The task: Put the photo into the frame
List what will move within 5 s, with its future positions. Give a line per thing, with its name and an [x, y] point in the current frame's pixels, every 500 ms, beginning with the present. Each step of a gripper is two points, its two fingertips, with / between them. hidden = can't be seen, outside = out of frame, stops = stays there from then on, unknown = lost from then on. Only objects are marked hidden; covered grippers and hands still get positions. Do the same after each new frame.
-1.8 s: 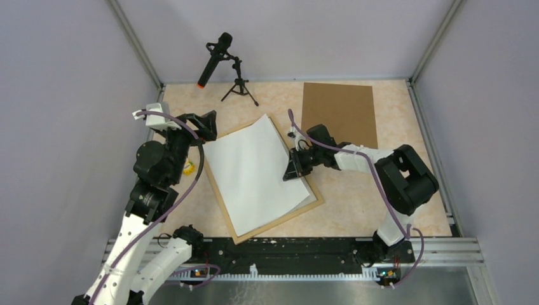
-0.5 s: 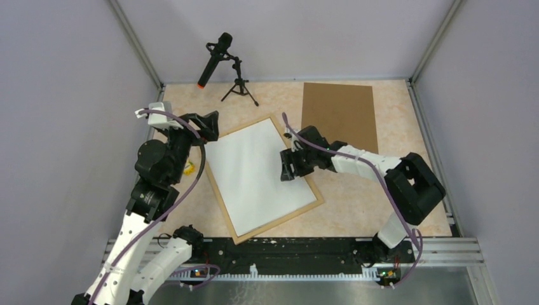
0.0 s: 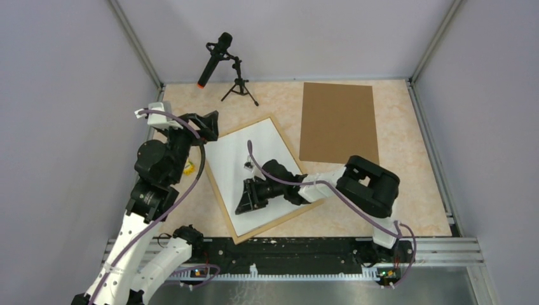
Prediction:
brown backing board: [339, 124] [339, 124] [339, 124] [339, 124] [339, 124] [339, 124] [343, 123] [346, 123] [346, 125] [342, 128] [319, 137]
robot's left gripper: [189, 114]/[215, 111] [188, 114]/[213, 111] [189, 114]/[214, 111] [226, 119]/[248, 120] [282, 125]/[301, 124] [297, 129]/[317, 129] [297, 134]/[318, 131] [309, 134]/[328, 128] [315, 139]/[332, 132] [317, 143]/[336, 136] [312, 160]/[331, 154]
robot's right gripper: [235, 212]/[239, 211] [237, 220]/[241, 220] [237, 199]/[251, 191] [298, 152]/[319, 152] [339, 118]/[356, 131] [365, 120]/[385, 129] [363, 137]/[384, 144] [364, 136]/[384, 143] [368, 136]/[389, 142] [367, 134]/[387, 140] [351, 140]/[370, 144]

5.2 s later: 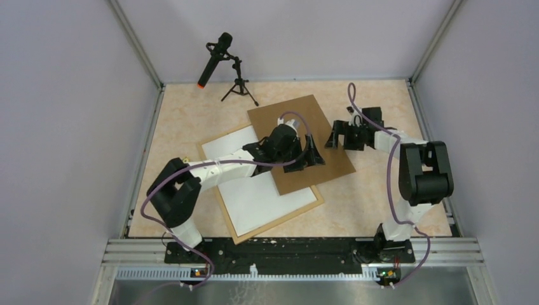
brown backing board: [300, 144] [297, 144] [296, 144] [296, 142] [291, 142] [274, 145] [266, 147] [262, 149] [260, 149] [260, 153] [259, 155]
robot's left gripper: [304, 166]/[323, 161] [268, 164]/[289, 159] [251, 167]/[265, 157] [266, 162]/[272, 156] [264, 161]/[264, 161] [242, 163]/[242, 163] [232, 172]/[232, 172] [231, 173]/[231, 173] [227, 178]/[232, 171] [208, 180]/[222, 166] [219, 185]/[231, 171]
robot's right gripper: [326, 147]/[344, 148] [323, 150]/[341, 153] [322, 148]/[339, 151] [321, 144]/[337, 146] [319, 143]/[336, 145] [313, 144]/[325, 149] [300, 147]/[308, 153] [296, 152]/[298, 154] [296, 149]/[296, 149] [297, 152]/[297, 152] [297, 155]/[297, 155]

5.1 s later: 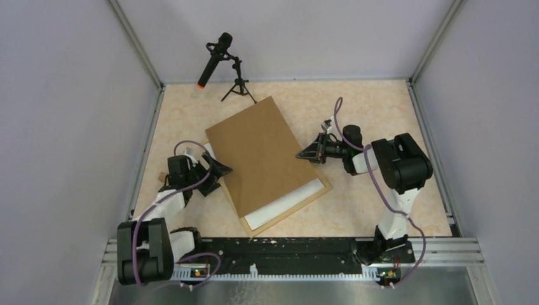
brown backing board: [259, 155] [265, 161] [267, 160] [267, 161] [266, 162] [266, 164] [267, 165] [263, 160] stops
robot's left gripper: [220, 183]/[231, 169] [218, 179]/[229, 165] [213, 173]/[225, 158] [213, 166]/[223, 150] [213, 163]/[223, 148] [218, 161]/[228, 147] [219, 163]/[229, 148] [218, 163]/[228, 148] [219, 165]/[229, 150] [217, 169]/[228, 154] [222, 178]/[233, 163]
robot's right gripper: [296, 155]/[296, 155] [302, 161]/[303, 161] [306, 160]/[306, 160] [307, 161]/[307, 161] [302, 164]/[302, 164] [303, 168]/[305, 169] [306, 168]/[313, 169] [303, 163]/[307, 164] [299, 166]/[310, 167] [302, 165]/[316, 165] [299, 174]/[311, 173]

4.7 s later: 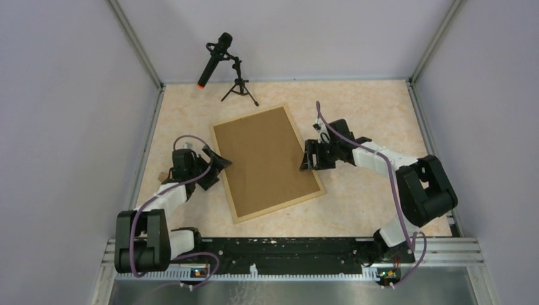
light wooden picture frame: [264, 160] [263, 159] [261, 158] [263, 158] [269, 157] [281, 153] [285, 152] stops
brown backing board: [264, 160] [263, 159] [261, 158] [263, 158] [269, 157] [281, 153] [285, 152] stops
robot's left gripper: [219, 177]/[230, 162] [222, 177]/[233, 163] [220, 174]/[231, 161] [222, 176]/[233, 162] [230, 183]/[243, 170] [262, 198]/[278, 191] [262, 167]/[283, 167] [246, 130]/[267, 124] [251, 130]/[272, 128] [245, 133]/[266, 131] [238, 132]/[259, 129]
robot's right gripper: [301, 169]/[314, 168] [298, 173]/[310, 172] [296, 170]/[307, 170] [295, 174]/[310, 172] [300, 171]/[319, 169] [301, 168]/[322, 168] [329, 160]/[351, 167] [338, 159]/[356, 171] [336, 167]/[345, 173] [339, 167]/[343, 169] [343, 167]/[347, 168]

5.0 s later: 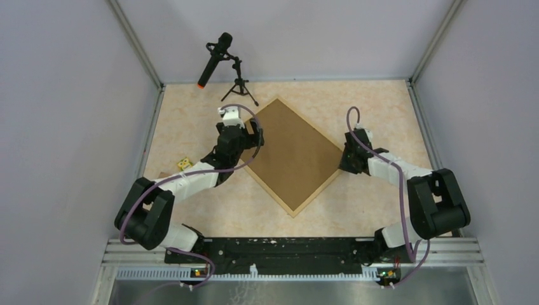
light wooden picture frame: [285, 154] [295, 169] [276, 174] stops
brown backing board: [285, 154] [295, 169] [276, 174] stops
robot's left gripper: [239, 132]/[260, 129] [235, 136]/[255, 131] [231, 139]/[249, 132] [223, 140]/[242, 133] [225, 145]/[241, 136] stops
robot's right gripper: [342, 167]/[346, 168] [355, 171]/[358, 172] [335, 163]/[338, 163] [335, 166]/[347, 168] [335, 173]/[341, 175] [333, 170]/[338, 171] [332, 169]/[337, 170] [329, 169]/[335, 169] [325, 166]/[338, 167] [326, 195]/[332, 196] [325, 202]/[329, 202]

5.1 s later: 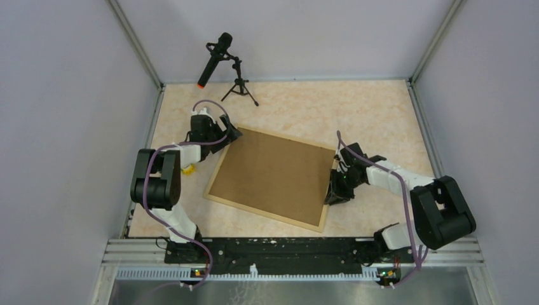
light wooden picture frame: [275, 175] [275, 175] [275, 175] [275, 174] [280, 166] [285, 157] [287, 155] [287, 161] [288, 171] [292, 188] [293, 191]
brown backing board: [275, 175] [275, 175] [275, 175] [275, 174] [280, 166] [285, 157] [287, 155] [287, 161] [288, 171] [292, 188] [293, 191]
robot's left gripper: [226, 144]/[241, 134] [226, 144]/[241, 134] [226, 144]/[241, 134] [226, 144]/[241, 134] [226, 144]/[240, 134] [218, 153]/[233, 142] [253, 203]/[272, 200] [261, 130]/[283, 129] [249, 143]/[267, 138] [247, 177]/[266, 172] [248, 179]/[265, 174]
robot's right gripper: [325, 203]/[329, 203] [325, 205]/[329, 206] [324, 205]/[328, 206] [323, 206]/[328, 206] [316, 199]/[329, 200] [314, 169]/[329, 171] [317, 130]/[334, 130] [324, 150]/[346, 152] [329, 160]/[348, 167] [323, 161]/[341, 167] [341, 161]/[352, 166]

